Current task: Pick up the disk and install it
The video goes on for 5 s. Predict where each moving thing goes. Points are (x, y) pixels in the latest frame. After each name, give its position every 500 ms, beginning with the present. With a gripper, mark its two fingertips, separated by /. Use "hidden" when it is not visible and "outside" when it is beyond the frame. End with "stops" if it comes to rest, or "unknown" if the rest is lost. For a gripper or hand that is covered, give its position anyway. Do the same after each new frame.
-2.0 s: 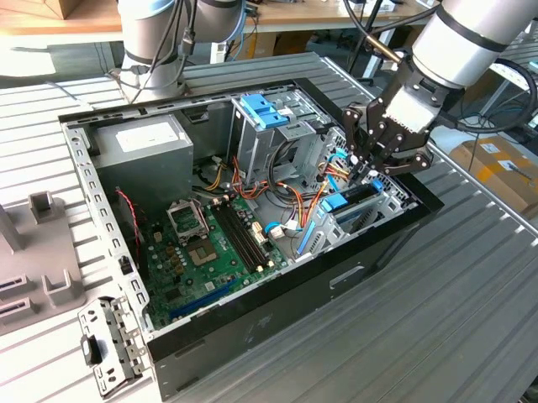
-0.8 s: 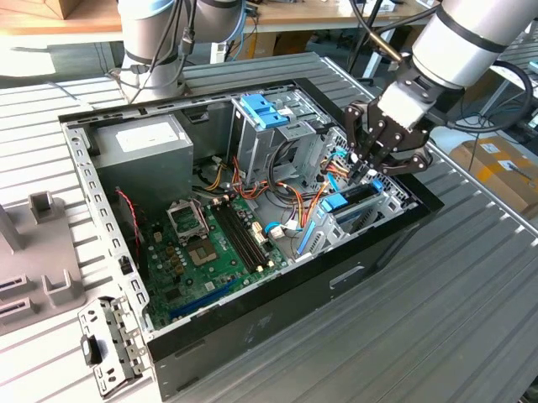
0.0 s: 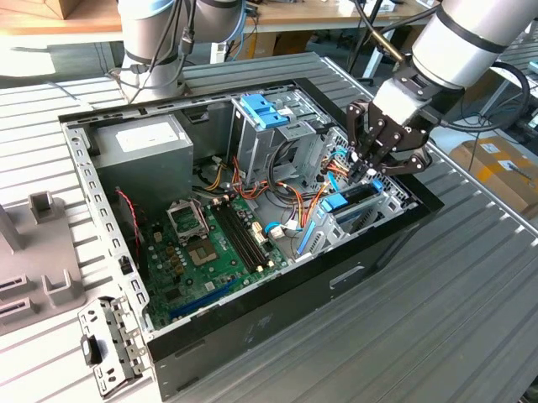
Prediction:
multicolored SATA power cable: (337, 168) (338, 167) (339, 166) (347, 169) stops
gripper: (355, 173)/(358, 176) (355, 173)/(358, 176) (355, 172)/(358, 176) (362, 175)/(365, 179) (364, 179)/(367, 183) (363, 181)/(366, 184) (363, 182)/(366, 186) (363, 182)/(365, 186) (361, 181)/(367, 188) (360, 179)/(368, 189) (363, 173)/(372, 183)

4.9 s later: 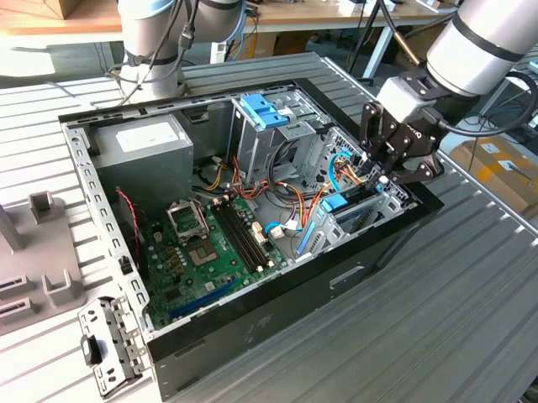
gripper: (363, 173)/(372, 184) (366, 176)/(369, 180) (366, 181)/(366, 181) (367, 181)/(367, 181) (372, 174)/(372, 174) (377, 168)/(378, 169) (386, 160)/(386, 160) (391, 157)/(391, 157) stops

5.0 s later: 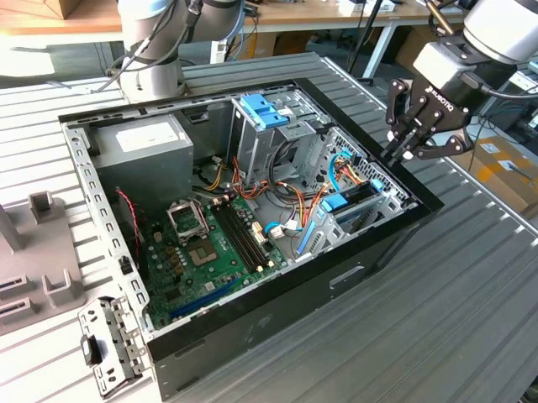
gripper: (390, 155)/(393, 159) (386, 150)/(397, 163) (380, 144)/(392, 158) (365, 143)/(377, 156) (358, 149)/(369, 162) (357, 151)/(367, 164) (356, 151)/(367, 164) (360, 156)/(363, 159) (360, 156)/(363, 159) (360, 157)/(363, 159) (357, 153)/(365, 163)

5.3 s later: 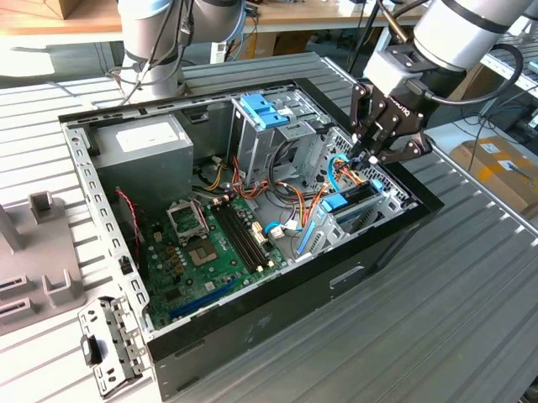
gripper: (355, 156)/(363, 165) (351, 159)/(359, 169) (353, 161)/(358, 167) (354, 163)/(356, 166) (354, 163)/(356, 166) (353, 166)/(355, 169) (355, 174)/(358, 177) (355, 173)/(357, 177) (358, 177)/(361, 180) (360, 178)/(362, 181) (362, 180)/(365, 183)

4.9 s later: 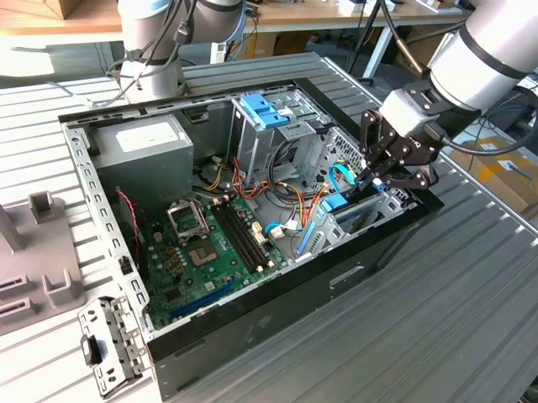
gripper: (362, 180)/(364, 183) (362, 179)/(364, 182) (360, 177)/(363, 181) (361, 179)/(364, 183) (362, 182)/(364, 185) (362, 183)/(364, 186) (362, 184)/(364, 187) (362, 184)/(364, 187) (358, 178)/(368, 192) (360, 175)/(370, 190) (364, 168)/(375, 183)

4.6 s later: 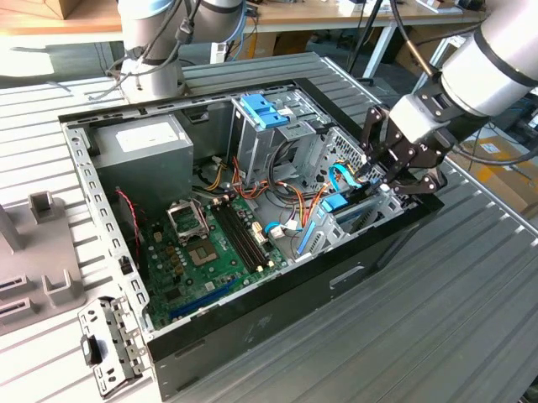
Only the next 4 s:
gripper: (361, 174)/(371, 188) (364, 168)/(374, 182) (366, 173)/(368, 177) (364, 177)/(365, 178) (363, 179)/(363, 180) (361, 182)/(362, 182) (361, 181)/(362, 182) (365, 176)/(366, 176) (372, 168)/(373, 169)

